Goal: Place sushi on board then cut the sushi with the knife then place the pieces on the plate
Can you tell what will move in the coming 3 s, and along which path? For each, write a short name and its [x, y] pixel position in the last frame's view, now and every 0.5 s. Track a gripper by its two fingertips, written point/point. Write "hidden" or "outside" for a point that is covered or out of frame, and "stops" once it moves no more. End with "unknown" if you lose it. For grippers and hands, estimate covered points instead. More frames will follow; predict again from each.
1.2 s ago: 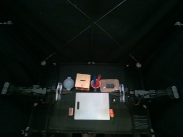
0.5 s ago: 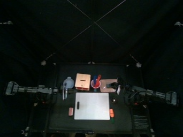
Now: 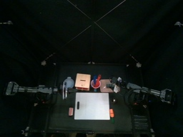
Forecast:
dark green sushi roll: [110, 86] [110, 86] [110, 86] [109, 87] [108, 90] [106, 93] [104, 96]
right gripper: [109, 86]/[108, 87] [109, 83]/[107, 89] [109, 83]/[109, 89] [109, 85]/[108, 90] [108, 88]/[106, 93] [106, 91]/[105, 95] [105, 94]/[103, 97]

